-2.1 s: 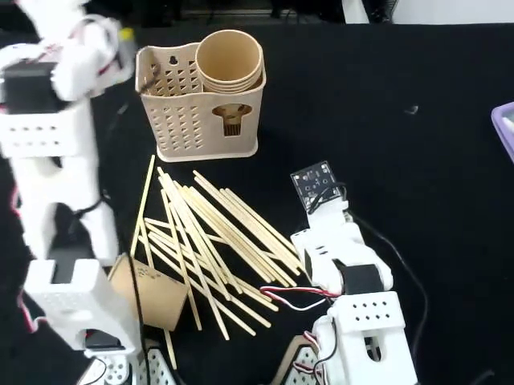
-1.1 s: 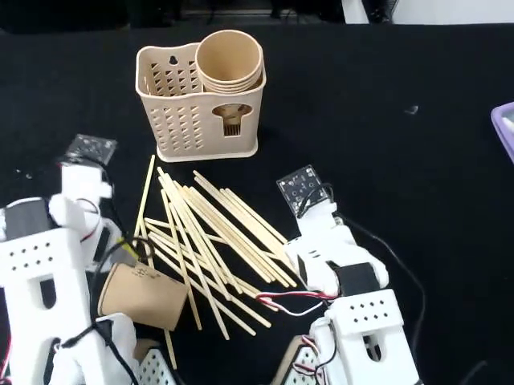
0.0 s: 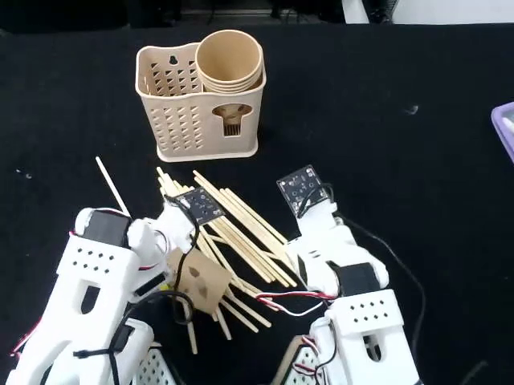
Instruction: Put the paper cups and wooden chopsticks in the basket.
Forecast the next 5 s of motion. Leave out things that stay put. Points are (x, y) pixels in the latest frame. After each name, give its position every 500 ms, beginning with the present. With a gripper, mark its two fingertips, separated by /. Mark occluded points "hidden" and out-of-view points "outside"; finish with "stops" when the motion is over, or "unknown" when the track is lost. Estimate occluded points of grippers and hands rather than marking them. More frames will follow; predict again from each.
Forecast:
brown paper cup: (191, 275) (186, 267) (177, 296) (178, 304) (178, 313) (173, 318) (177, 329) (188, 342) (197, 350) (201, 355) (204, 359)
left gripper: (170, 290)/(154, 266) (162, 258)/(148, 249) (164, 290)/(145, 269) (168, 296)/(152, 274) (172, 302)/(159, 280) (155, 284)/(142, 266) (154, 290)/(139, 272) (172, 317)/(161, 294) (187, 340)/(181, 315) (197, 364)/(192, 341) (202, 367)/(198, 346)
right gripper: (302, 263)/(313, 257) (302, 263)/(313, 257) (302, 263)/(313, 257) (302, 263)/(313, 257) (302, 263)/(313, 257) (302, 263)/(313, 257) (302, 263)/(313, 257) (302, 263)/(313, 257) (314, 261)/(326, 256) (344, 257)/(356, 256) (366, 253)/(379, 255)

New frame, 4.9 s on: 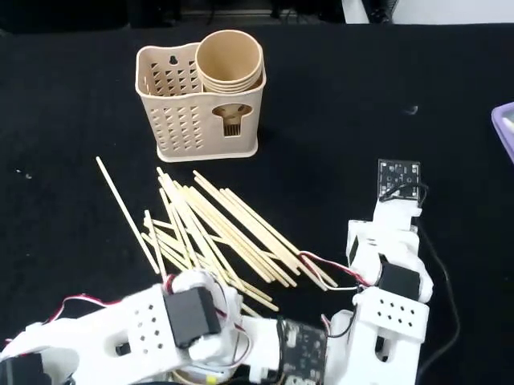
brown paper cup: (204, 359) (204, 356) (199, 364) (201, 364) (204, 363) (201, 353) (198, 331) (204, 337) (210, 343) (216, 348) (217, 350)
left gripper: (204, 382)/(201, 359) (197, 325)/(190, 308) (186, 322)/(179, 306) (195, 332)/(188, 315) (206, 343)/(198, 323) (198, 325)/(189, 308) (191, 308)/(185, 295) (192, 307)/(185, 294) (193, 307)/(185, 293) (194, 304)/(184, 290) (198, 301)/(187, 287)

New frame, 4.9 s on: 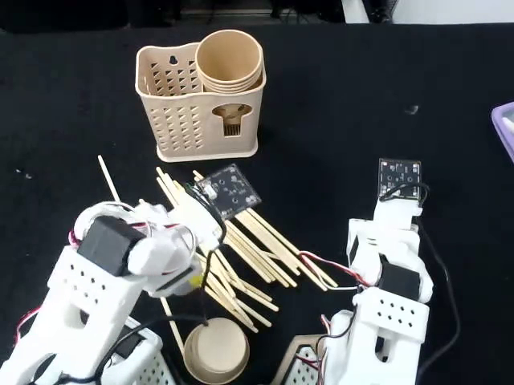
brown paper cup: (217, 350) (216, 339) (207, 323) (191, 309) (184, 303) (181, 302) (174, 298) (156, 284) (137, 228) (141, 87) (190, 39)
wooden chopstick: (159, 289) (159, 289) (159, 289) (159, 289) (159, 289) (156, 290) (147, 292) stops
left gripper: (193, 290)/(181, 278) (203, 312)/(193, 298) (195, 303)/(185, 289) (189, 299)/(177, 283) (199, 326)/(178, 294) (195, 322)/(168, 286) (193, 316)/(157, 278) (157, 284)/(143, 269) (128, 229)/(117, 220) (128, 95)/(116, 90) (174, 49)/(162, 46)

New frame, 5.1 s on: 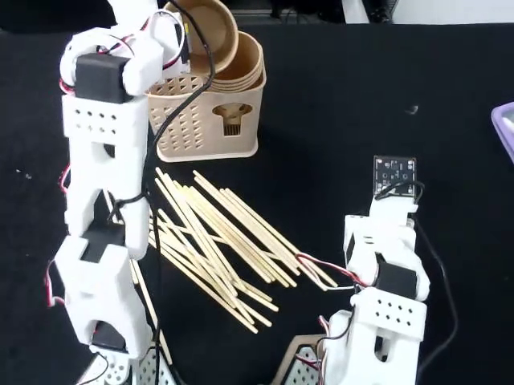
brown paper cup: (202, 34) (232, 53) (237, 58) (233, 54) (231, 51) (230, 56) stops
left gripper: (185, 45)/(173, 42) (216, 60)/(204, 57) (222, 67)/(211, 63) (221, 50)/(209, 46) (220, 30)/(204, 26) (224, 55)/(201, 44) (232, 59)/(211, 49) (225, 38)/(208, 34) (166, 83)/(147, 81) (110, 187)/(111, 184) (104, 238)/(136, 232)

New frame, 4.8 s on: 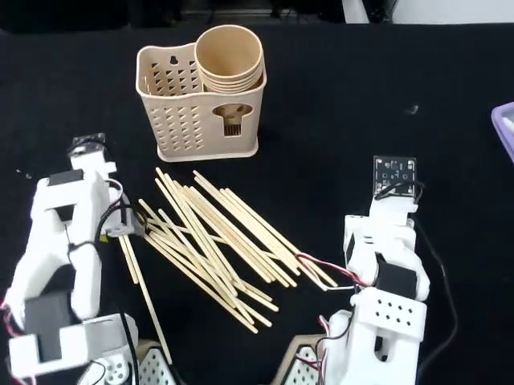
wooden chopstick: (116, 220) (110, 223) (104, 226) (98, 229) (94, 209) (94, 205) (97, 213) (84, 176) (67, 127) (50, 78) (83, 23)
wooden chopstick: (145, 293) (135, 285) (126, 277) (116, 269) (105, 256) (97, 248) (93, 245) (80, 201) (67, 146) (53, 91) (87, 32)
wooden chopstick: (199, 282) (197, 286) (194, 289) (191, 292) stops
left gripper: (106, 239)/(141, 233) (102, 236)/(129, 231) (97, 234)/(117, 229) (93, 231)/(104, 228) (89, 214)/(100, 212) (88, 216)/(99, 214) (90, 231)/(101, 230) (76, 182)/(81, 183) (59, 116)/(56, 120) (42, 50)/(31, 57) (85, 7)/(69, 9)

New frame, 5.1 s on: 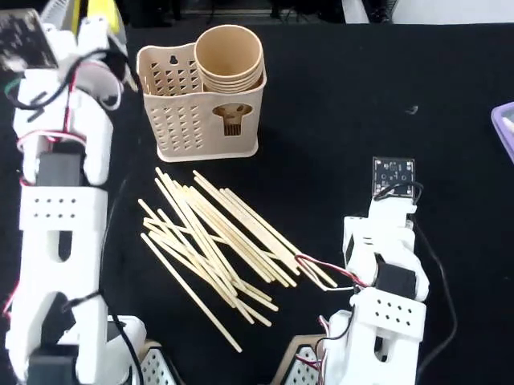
wooden chopstick: (92, 12) (145, 16) (159, 49) (180, 75) (185, 80) stops
wooden chopstick: (96, 20) (151, 22) (167, 52) (183, 80) (186, 85) stops
wooden chopstick: (273, 240) (273, 240) (273, 240) (273, 240) (273, 240) (273, 240) (280, 239) (311, 237) (325, 243) stops
wooden chopstick: (281, 237) (281, 237) (281, 237) (281, 237) (281, 237) (281, 237) (288, 236) (318, 233) (332, 240) stops
left gripper: (96, 0)/(80, 0) (149, 0)/(135, 0) (161, 13)/(134, 18) (101, 108)/(77, 107) (97, 229)/(82, 231) (102, 232)/(89, 236) (111, 228)/(98, 233) stops
right gripper: (363, 250)/(376, 252) (363, 250)/(376, 252) (363, 250)/(376, 252) (366, 245)/(378, 245) (316, 250)/(330, 242) (278, 248)/(292, 236) (286, 249)/(299, 239) (319, 247)/(330, 239) (325, 252)/(339, 241) (301, 237)/(315, 228) (289, 225)/(304, 215)

